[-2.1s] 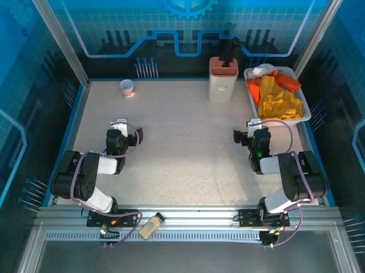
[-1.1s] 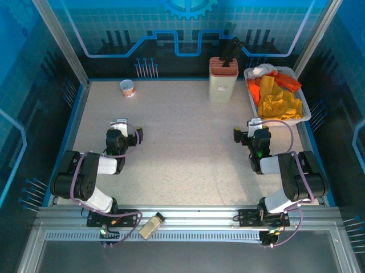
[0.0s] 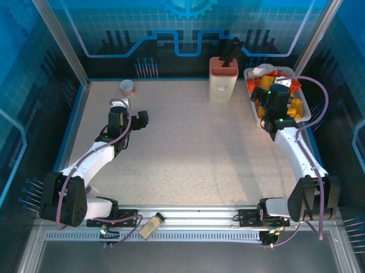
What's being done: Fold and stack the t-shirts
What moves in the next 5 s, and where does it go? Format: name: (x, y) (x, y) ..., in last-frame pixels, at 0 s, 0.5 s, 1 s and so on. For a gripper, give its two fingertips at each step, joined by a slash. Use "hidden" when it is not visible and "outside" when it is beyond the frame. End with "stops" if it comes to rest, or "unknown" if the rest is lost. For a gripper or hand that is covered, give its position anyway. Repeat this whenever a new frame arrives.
yellow t-shirt: (278, 102) (278, 102) (278, 101) (275, 99) (241, 116) (222, 130) (218, 136) stops
robot's left gripper: (114, 116)/(134, 112) (125, 131)/(141, 128) (122, 140)/(139, 137) (128, 141)/(143, 137) (129, 126)/(144, 121) (127, 137)/(143, 132) (144, 148)/(158, 144) (154, 142)/(168, 138) (149, 141)/(163, 138) (155, 146)/(169, 142) (171, 139)/(171, 139)
robot's right gripper: (264, 87)/(284, 96) (268, 95)/(282, 106) (271, 100)/(275, 103) (276, 85)/(276, 86) (218, 107)/(219, 107) (179, 129)/(198, 125) (212, 131)/(228, 134) (200, 142)/(211, 144) (202, 136)/(203, 136) (222, 144)/(222, 144) (220, 142)/(221, 142)

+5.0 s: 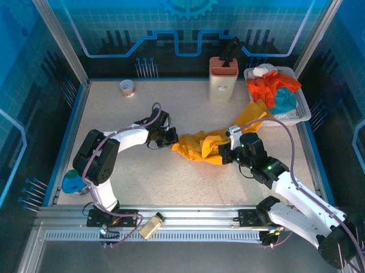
yellow t-shirt: (221, 136) (202, 127) (193, 132) (184, 137) (175, 141) stops
robot's left gripper: (171, 138)/(171, 138) (143, 103)/(144, 103) (130, 107)/(142, 104) (127, 141)/(139, 138) (126, 152)/(139, 147) (123, 154)/(136, 149) (124, 155)/(136, 150) (126, 155)/(137, 150) (125, 153)/(136, 149) (121, 163)/(134, 158) (120, 170)/(134, 164)
robot's right gripper: (220, 142)/(220, 142) (182, 150)/(182, 150) (147, 168)/(166, 157) (199, 128)/(218, 128) (215, 125)/(230, 130) (213, 127)/(222, 130) (221, 126)/(221, 126) (226, 130)/(234, 133) (223, 124)/(231, 127) (224, 128)/(231, 130) (228, 134)/(228, 134)

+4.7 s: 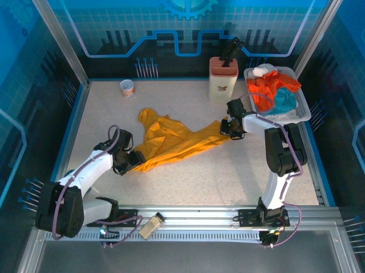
yellow t-shirt: (175, 141) (176, 142) (185, 129) (193, 116) (190, 117) (185, 117) (185, 104) (188, 101) (188, 127) (188, 143) (188, 143)
robot's left gripper: (121, 167)/(133, 161) (122, 170)/(134, 165) (128, 151)/(128, 151) (109, 114)/(109, 114) (87, 98)/(88, 98) (102, 80)/(102, 80) (114, 51)/(114, 51) (125, 109)/(126, 109) (122, 154)/(132, 152) (122, 144)/(134, 141) (125, 146)/(136, 145)
robot's right gripper: (224, 130)/(228, 131) (232, 131)/(233, 131) (244, 119)/(245, 119) (260, 95)/(260, 95) (278, 86)/(279, 86) (270, 77)/(270, 77) (264, 72)/(265, 73) (258, 116)/(258, 117) (251, 147)/(264, 155) (238, 153)/(250, 159) (233, 157)/(239, 159)

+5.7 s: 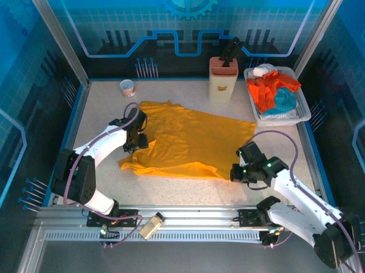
yellow t-shirt: (188, 143) (189, 147) (189, 151) (189, 151) (189, 150) (190, 147) (189, 145) (188, 144) (188, 144) (187, 147) (186, 148)
robot's left gripper: (123, 144)/(134, 143) (122, 142)/(134, 141) (121, 149)/(132, 148) (126, 138)/(136, 137) (140, 138)/(149, 138) (130, 141)/(131, 141) (107, 146)/(109, 146) (112, 149)/(122, 147) (131, 173)/(137, 172) (144, 183)/(150, 183) (142, 162)/(152, 161)
robot's right gripper: (233, 173)/(233, 173) (243, 184)/(246, 186) (230, 168)/(250, 175) (223, 145)/(240, 153) (224, 139)/(239, 147) (229, 130)/(244, 139) (233, 124)/(247, 134) (233, 124)/(248, 134) (223, 131)/(239, 139) (223, 136)/(240, 144) (224, 138)/(240, 145)

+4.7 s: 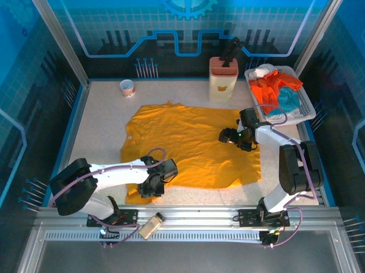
robot's left gripper: (144, 187)/(150, 187) (139, 132)/(149, 131) (141, 102)/(150, 101) (155, 96)/(164, 96) (159, 100)/(160, 99) (155, 90)/(155, 90) (137, 72)/(140, 71) (131, 90)/(144, 87) (123, 134)/(137, 131) (122, 179)/(132, 177) (119, 195)/(130, 191)
robot's right gripper: (224, 138)/(240, 145) (223, 138)/(239, 145) (223, 137)/(239, 144) (222, 138)/(238, 145) (222, 139)/(238, 146) (222, 140)/(238, 147) (223, 142)/(239, 148) (224, 137)/(241, 144) (229, 143)/(246, 151) (233, 145)/(248, 154) (234, 146)/(249, 155)

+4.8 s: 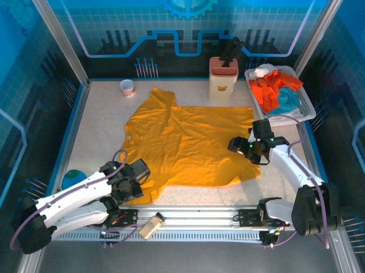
yellow t-shirt: (185, 146) (185, 146) (185, 146) (185, 146) (185, 146) (185, 145) (186, 144) (184, 126) (190, 104) (181, 123) (184, 152)
robot's left gripper: (119, 191)/(130, 188) (119, 196)/(131, 193) (126, 193)/(131, 191) (129, 190)/(129, 190) (129, 190)/(129, 190) (129, 189)/(129, 189) (133, 178)/(133, 178) (134, 120)/(134, 120) (112, 63)/(112, 63) (68, 71)/(68, 71) (91, 60)/(91, 60)
robot's right gripper: (233, 145)/(248, 154) (236, 146)/(250, 155) (246, 157)/(259, 167) (249, 164)/(257, 170) (247, 164)/(253, 168) (251, 165)/(252, 165) (251, 159)/(252, 160) (256, 117)/(257, 117) (277, 82)/(277, 82) (301, 80)/(301, 81) (298, 85)/(299, 85)

